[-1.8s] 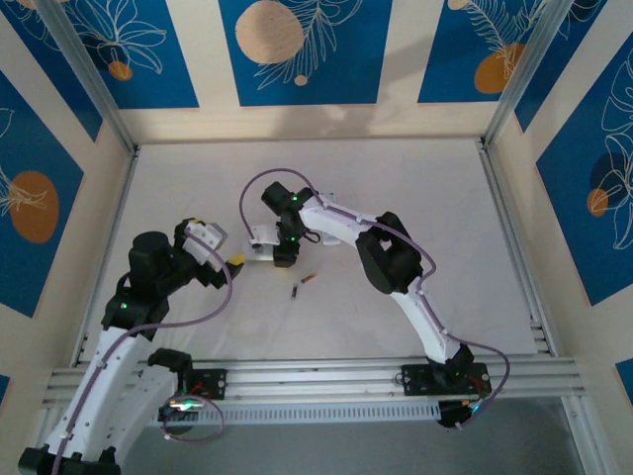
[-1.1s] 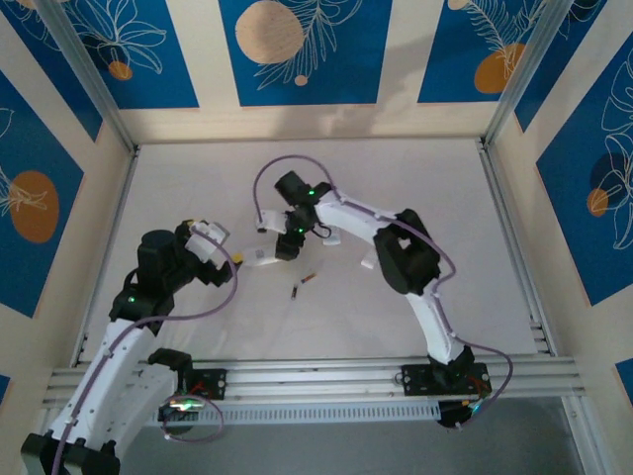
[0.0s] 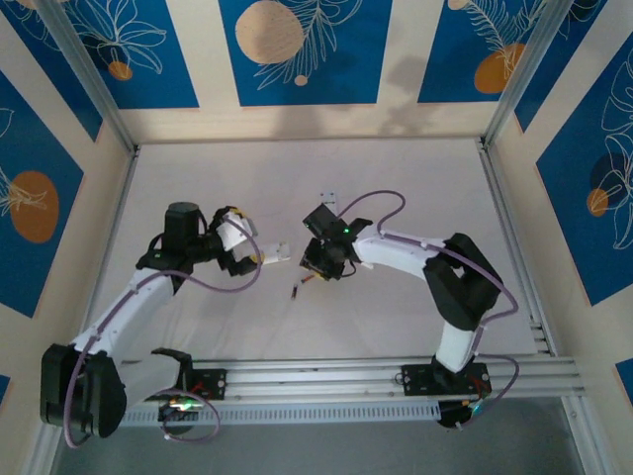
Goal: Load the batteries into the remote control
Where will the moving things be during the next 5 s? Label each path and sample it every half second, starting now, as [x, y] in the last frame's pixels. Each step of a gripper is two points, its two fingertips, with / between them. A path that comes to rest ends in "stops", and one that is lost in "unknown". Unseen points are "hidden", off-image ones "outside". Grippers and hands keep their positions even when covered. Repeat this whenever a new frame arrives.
black battery: [295, 291] [295, 291] [295, 291] [295, 291] [295, 291] [294, 277] hidden hidden hidden hidden hidden
robot's right gripper: [307, 267]/[316, 272] [305, 270]/[314, 274] [289, 278]/[301, 280] [289, 285]/[299, 285] [293, 289]/[300, 289] [294, 274]/[296, 274] [281, 231]/[283, 231] [282, 236]/[284, 236] [284, 243]/[286, 243] [287, 246]/[289, 246] [287, 249]/[293, 249]

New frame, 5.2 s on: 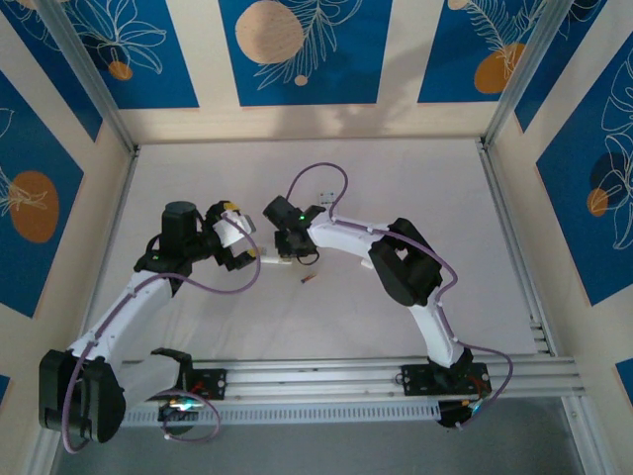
robot's left gripper: [240, 212]/[258, 246] [240, 212]/[258, 246] [240, 212]/[258, 246] [240, 212]/[258, 246] [240, 212]/[258, 246] [241, 212]/[258, 246] [241, 212]/[258, 246] [240, 212]/[258, 246] [241, 212]/[258, 246] [241, 212]/[258, 246] [224, 202]/[253, 223]

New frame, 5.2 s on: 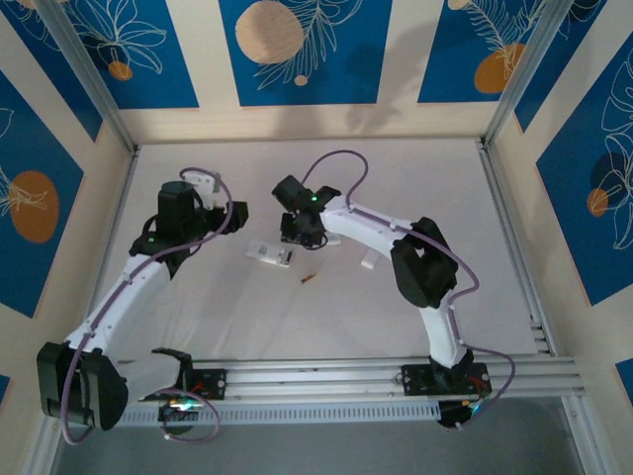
robot's left gripper: [218, 204]/[244, 206] [239, 258]/[257, 249] [245, 258]/[261, 249] [248, 257]/[261, 250] [250, 257]/[260, 251] [251, 256]/[260, 250] stops
robot's right gripper: [290, 238]/[300, 240] [291, 237]/[298, 238] [292, 245]/[297, 246] [291, 248]/[296, 249] [290, 251]/[293, 252] [290, 257]/[293, 257] [293, 261]/[296, 261] [284, 247]/[293, 249] [288, 253]/[294, 254] stops

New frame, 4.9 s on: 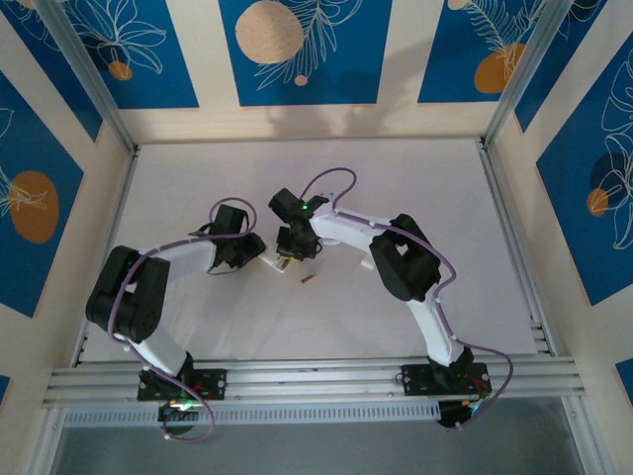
robot's left gripper: [254, 254]/[262, 249] [255, 254]/[262, 249] [255, 254]/[262, 249] [256, 254]/[263, 248] [257, 254]/[264, 248] [258, 254]/[264, 248] [258, 254]/[264, 248] [258, 254]/[265, 248] [258, 254]/[264, 248] [250, 256]/[264, 245] [225, 209]/[249, 209]
robot's right gripper: [288, 257]/[291, 258] [289, 258]/[290, 259] [289, 259]/[290, 259] [289, 261]/[290, 261] [289, 267]/[289, 267] [288, 268]/[288, 269] [288, 269]/[289, 269] [284, 273]/[288, 273] [299, 290]/[305, 290] [305, 277]/[313, 277] [319, 269]/[333, 261]

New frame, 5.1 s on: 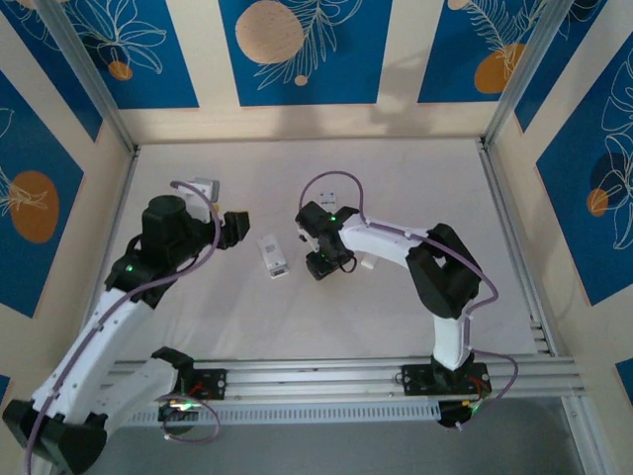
orange battery: hidden hidden hidden [321, 269] [321, 269] hidden hidden [288, 252] stops
robot's left gripper: [220, 208]/[246, 213] [223, 226]/[250, 242] [213, 222]/[245, 239] [209, 223]/[243, 241] [209, 224]/[244, 241] [209, 224]/[244, 242] [208, 223]/[244, 241] [208, 223]/[243, 242] [214, 229]/[246, 254] [236, 220]/[256, 222] [287, 236]/[296, 237]
robot's right gripper: [321, 272]/[333, 263] [320, 268]/[330, 261] [323, 234]/[337, 241] [320, 235]/[330, 241] [316, 264]/[327, 255] [321, 265]/[324, 263] [304, 255]/[310, 255] [304, 223]/[310, 217] [297, 253]/[294, 243] [307, 217]/[317, 203] [352, 213]/[371, 212]

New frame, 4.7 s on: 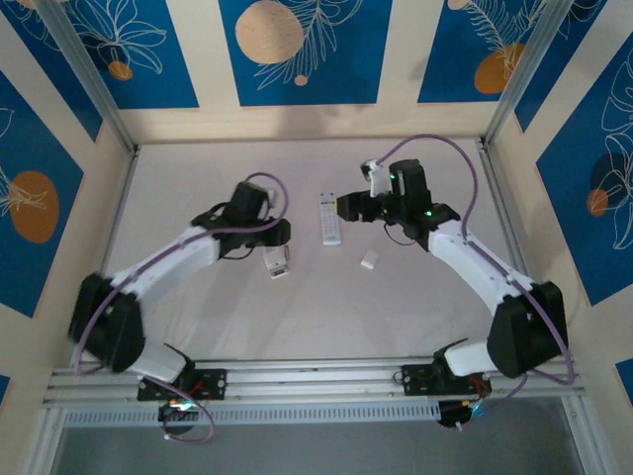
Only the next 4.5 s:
robot's left gripper: [272, 232]/[286, 232] [284, 242]/[293, 243] [290, 248]/[297, 249] [288, 253]/[295, 255] [280, 251]/[288, 252] [285, 253]/[291, 254] [283, 257]/[289, 258] [288, 263]/[292, 263] [290, 240]/[290, 240] [264, 259]/[264, 259]
robot's right gripper: [336, 203]/[354, 199] [354, 213]/[374, 213] [355, 216]/[375, 217] [357, 215]/[377, 217] [357, 218]/[376, 220] [357, 219]/[376, 221] [356, 219]/[376, 222] [358, 220]/[377, 222] [360, 218]/[379, 220] [364, 214]/[383, 217]

